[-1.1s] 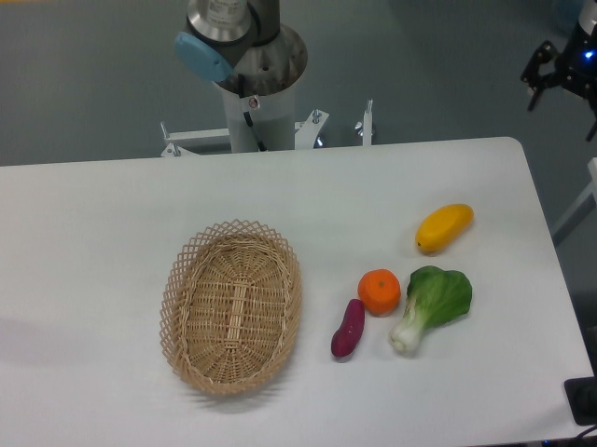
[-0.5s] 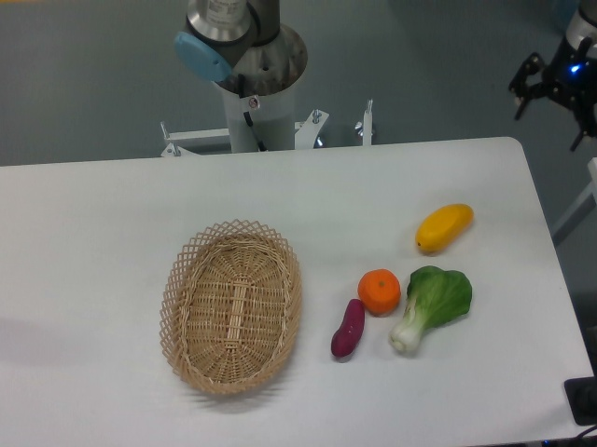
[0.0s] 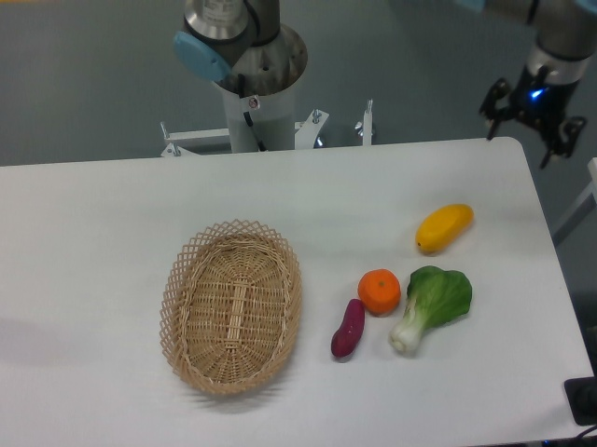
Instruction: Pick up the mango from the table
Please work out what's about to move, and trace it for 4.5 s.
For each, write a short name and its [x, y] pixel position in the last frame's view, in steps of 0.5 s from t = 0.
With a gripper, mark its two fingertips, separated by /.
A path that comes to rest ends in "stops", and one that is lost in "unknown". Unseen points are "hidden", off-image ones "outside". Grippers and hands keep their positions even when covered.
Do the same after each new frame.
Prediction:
yellow mango: [444, 228] [444, 228] [444, 228] [444, 228] [444, 229] [448, 230] [471, 229] [472, 252] [458, 264] [457, 264]
gripper: [542, 161]/[493, 136] [500, 200]/[456, 176] [480, 216]/[443, 189] [471, 225]/[435, 198] [467, 230]/[438, 209] [465, 228]/[446, 214] [489, 224]/[467, 212] [500, 250]/[469, 240] [478, 260]/[447, 249] [479, 258]/[449, 248]

